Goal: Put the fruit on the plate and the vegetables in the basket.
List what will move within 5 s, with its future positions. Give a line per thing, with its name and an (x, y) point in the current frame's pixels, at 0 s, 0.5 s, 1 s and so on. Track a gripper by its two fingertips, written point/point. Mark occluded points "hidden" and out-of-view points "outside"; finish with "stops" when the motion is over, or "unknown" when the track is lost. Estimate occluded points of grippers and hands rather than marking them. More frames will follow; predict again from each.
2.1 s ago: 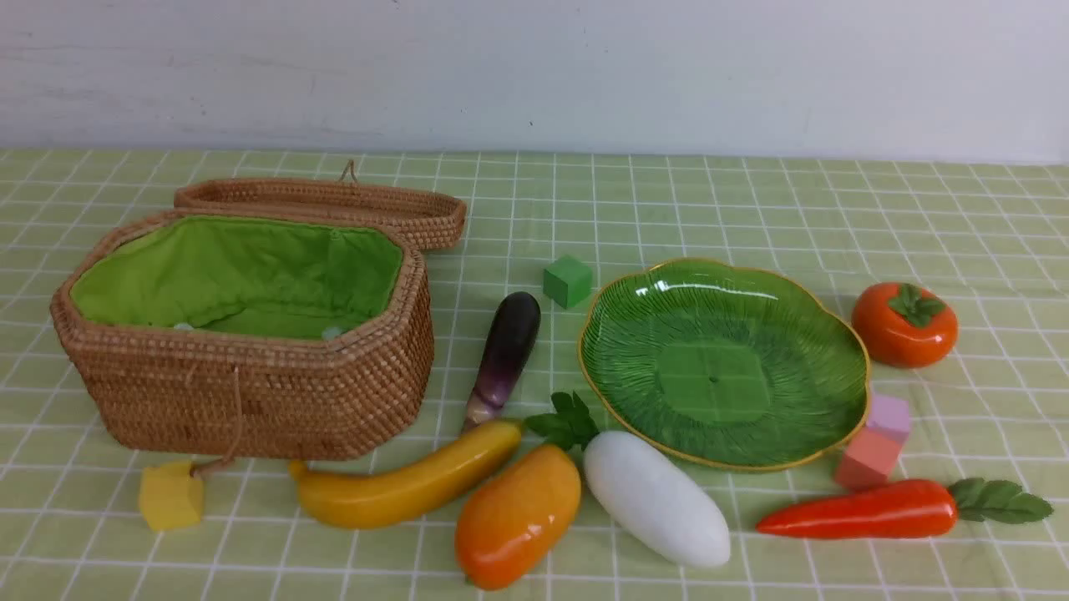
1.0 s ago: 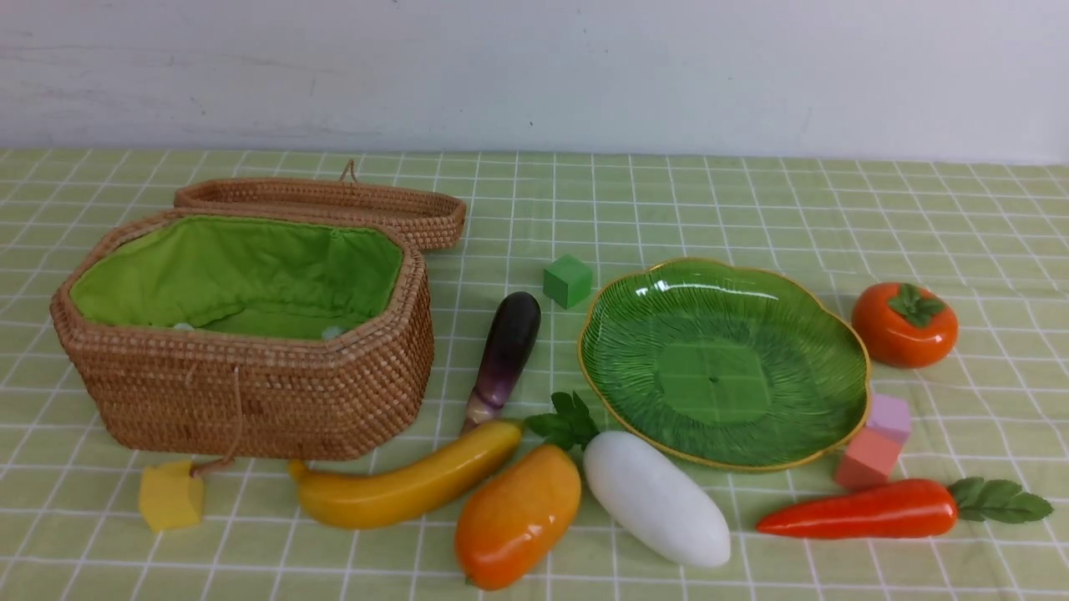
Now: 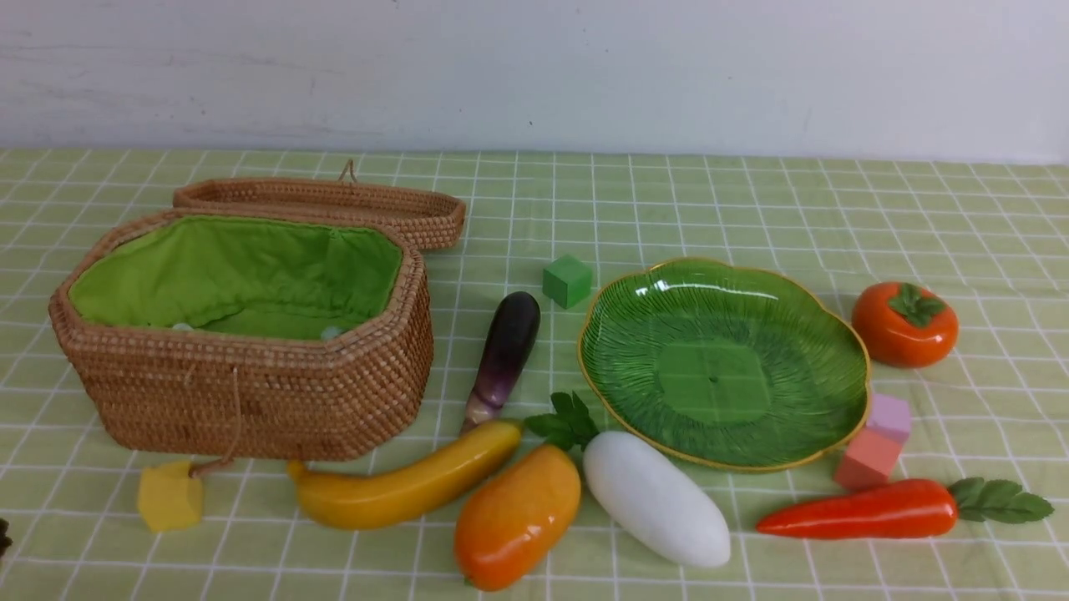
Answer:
yellow banana: (406, 486) (406, 486) (406, 486) (406, 486) (406, 486) (407, 486) (411, 489) (409, 482) (523, 408) (701, 330) (717, 367)
robot's left gripper: outside/(2, 536) outside (188, 545)/(188, 545) (268, 524)/(268, 524) (358, 510)/(369, 526) (409, 452)/(428, 524) (416, 485)/(428, 545) (410, 493)/(423, 532) (513, 399)/(531, 450) (713, 325)/(731, 360) (718, 316)/(763, 378)

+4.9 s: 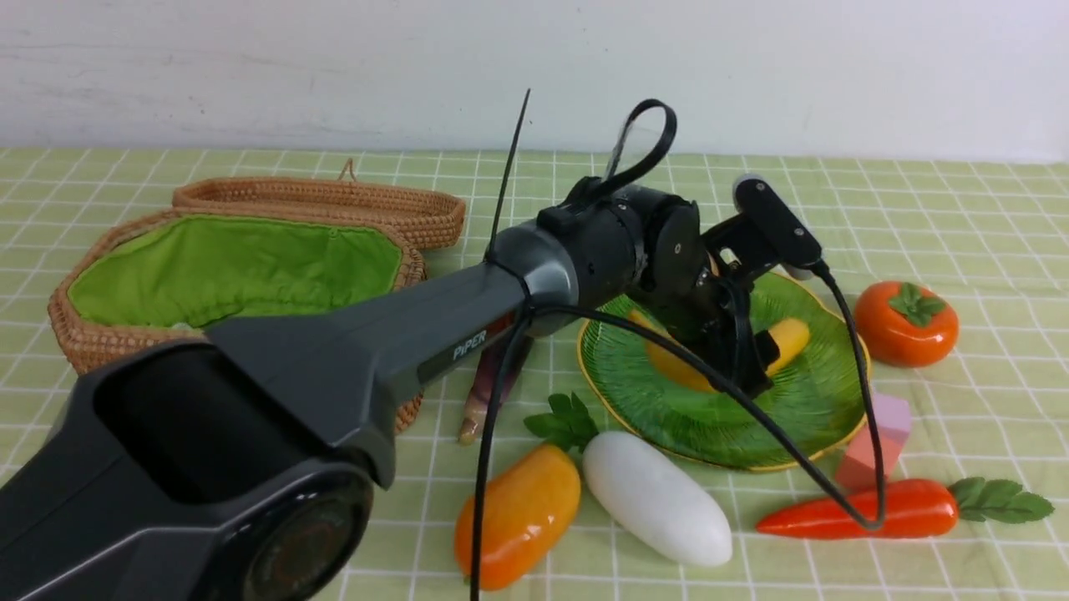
yellow banana: (717, 361) (721, 393) (722, 399) stops
orange mango: (518, 514) (518, 514) (518, 514) (504, 511) (503, 496) (574, 436) (644, 376) (688, 339) (690, 335) stops
robot's left gripper: (724, 320)/(760, 371) (675, 280)/(698, 295) (473, 514)/(488, 527) (501, 472)/(549, 545) (480, 470)/(527, 535) (581, 317)/(638, 383) (691, 293)/(737, 348) (654, 255)/(714, 313) (561, 156)/(561, 156) (296, 309)/(296, 309) (204, 527)/(204, 527)
robot's right gripper: outside outside outside outside outside outside outside outside outside (958, 414)/(975, 407) (696, 430)/(699, 428)

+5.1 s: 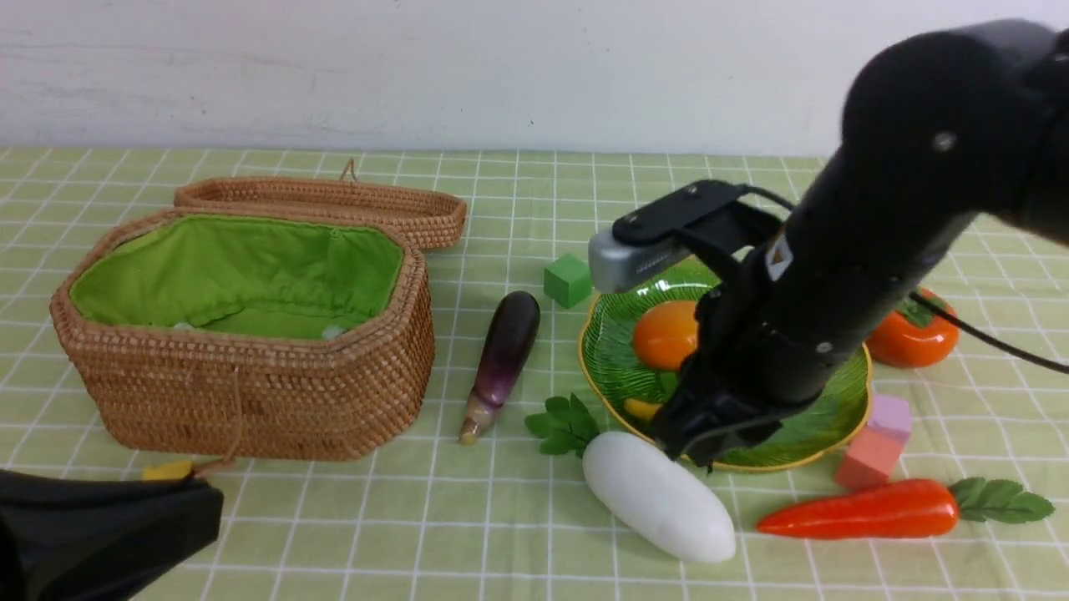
white radish with leaves: (645, 487) (645, 487) (642, 491) (626, 491) (490, 378) (279, 192) (257, 336) stops
robot's left gripper: (207, 510)/(207, 510) (218, 446)/(218, 446) (218, 450)/(218, 450) (194, 431)/(194, 431) outside outside outside outside outside stops
robot's right gripper: (691, 447)/(699, 441) (632, 521)/(698, 471) (629, 552)/(688, 508) (623, 558)/(675, 521) (398, 341)/(453, 291) (280, 272)/(331, 223) (318, 234)/(374, 196) (469, 318)/(516, 309) (475, 333)/(538, 342) (468, 359)/(527, 359) (477, 363)/(522, 360)

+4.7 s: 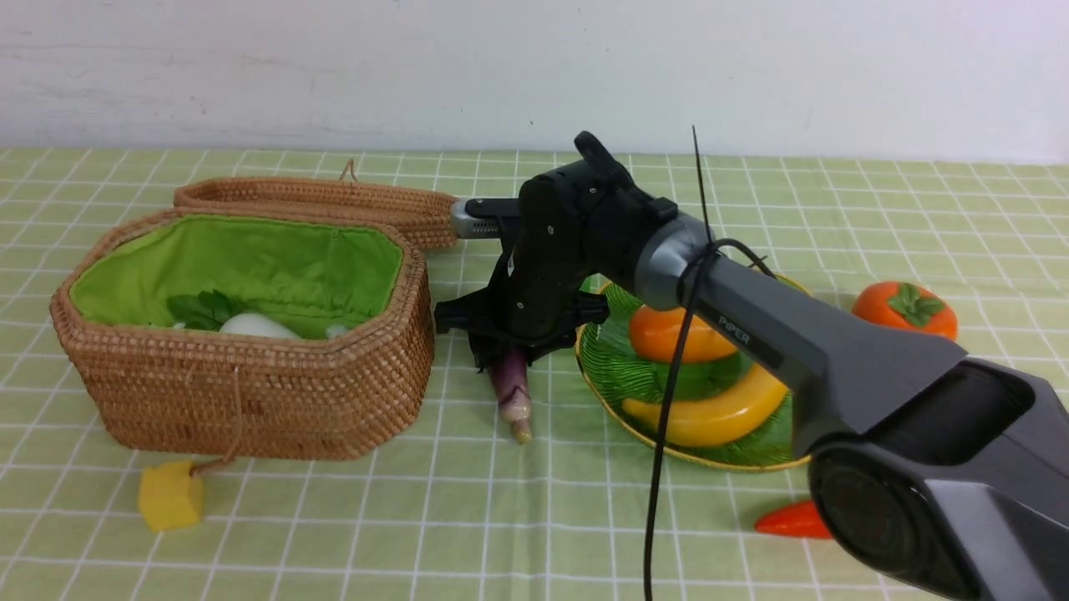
purple eggplant: (506, 361) (508, 351) (329, 206) (224, 161) (235, 225) (279, 299) stops
robot's left gripper: outside outside outside outside outside outside outside (37, 529)/(39, 531) (134, 597)/(135, 599) stops
robot's right gripper: (479, 364)/(523, 361) (481, 353)/(527, 348) (375, 191)/(426, 178) (165, 168)/(214, 136) (190, 215)/(230, 177) (245, 224)/(306, 167) (384, 152)/(384, 152) (757, 292)/(757, 292) (973, 518)/(1009, 506) (866, 552)/(868, 473) (865, 563)/(859, 494)

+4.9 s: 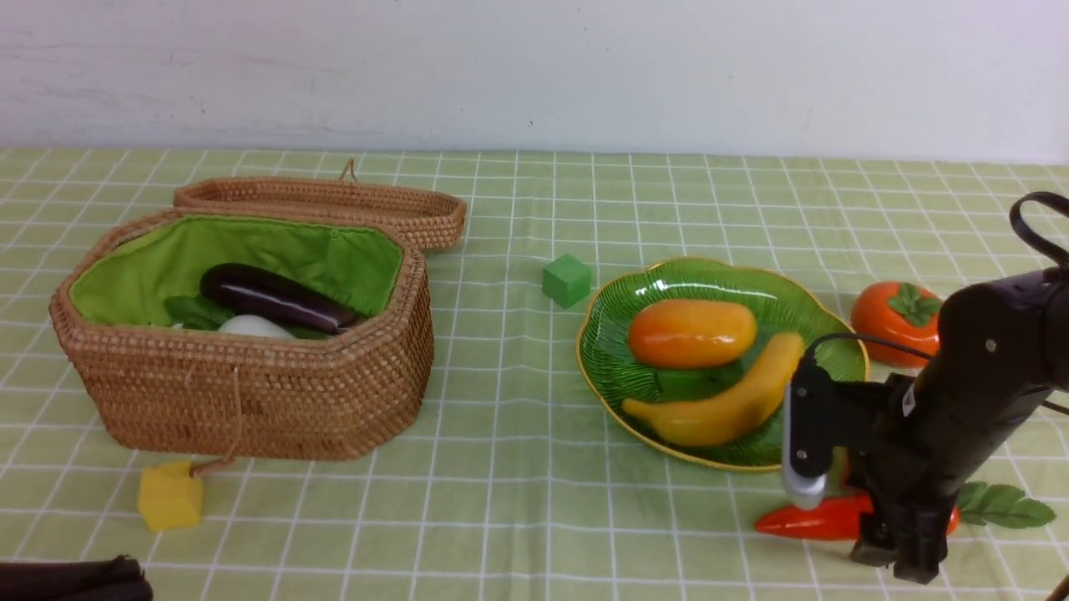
red-orange carrot with leaves: (897, 513) (915, 542) (800, 480) (469, 268) (268, 192) (272, 300) (251, 319) stops
red-orange persimmon: (904, 324) (904, 324) (904, 324) (904, 324) (904, 324) (904, 324) (904, 324) (904, 323) (893, 313) (894, 309) (881, 323)
robot's left gripper: (134, 593)/(136, 598) (134, 593)/(136, 597) (111, 547)/(113, 552) outside outside outside (48, 405)/(50, 408) (192, 447)/(194, 450) (191, 421)/(192, 424) stops
robot's right gripper: (860, 557)/(856, 488) (869, 563)/(865, 523) (852, 575)/(854, 537) (389, 234)/(419, 202) (219, 164)/(251, 135) (253, 214)/(306, 149) (684, 94)/(685, 94) (948, 292)/(1005, 310) (887, 294)/(947, 333) (862, 292)/(902, 325) (905, 249)/(956, 274)

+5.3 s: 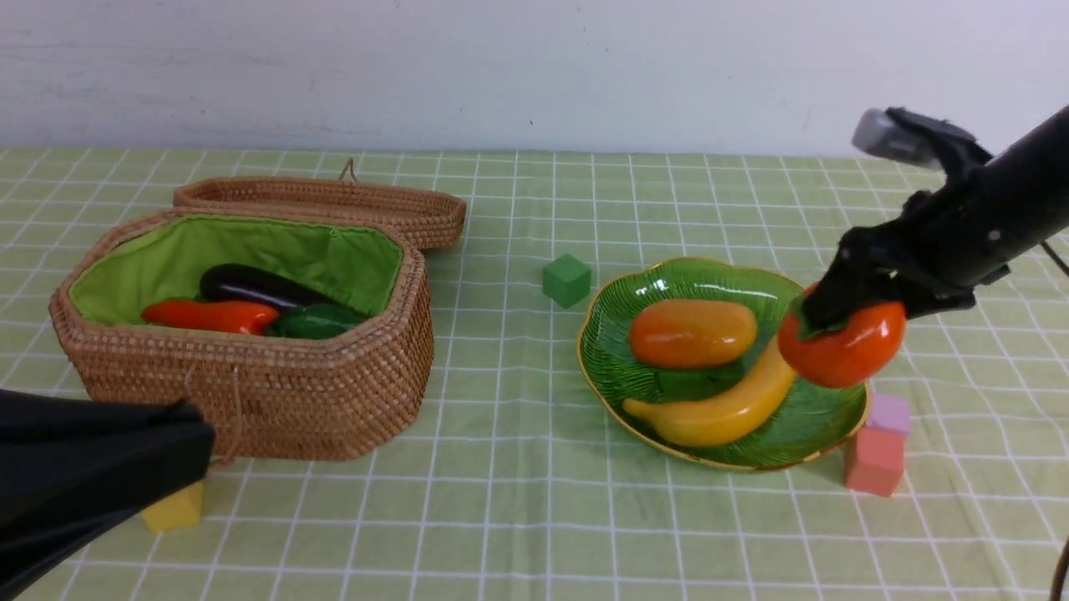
yellow banana: (723, 404) (712, 401) (698, 384) stops
red-orange persimmon: (842, 336) (820, 379) (814, 380) stops
robot's left gripper: (197, 438)/(199, 441) (197, 439)/(199, 442) (120, 415)/(120, 415) (72, 594)/(72, 595) outside outside outside outside outside outside outside
robot's right gripper: (816, 310)/(867, 316) (777, 321)/(843, 313) (969, 240)/(983, 239) outside outside outside outside stops

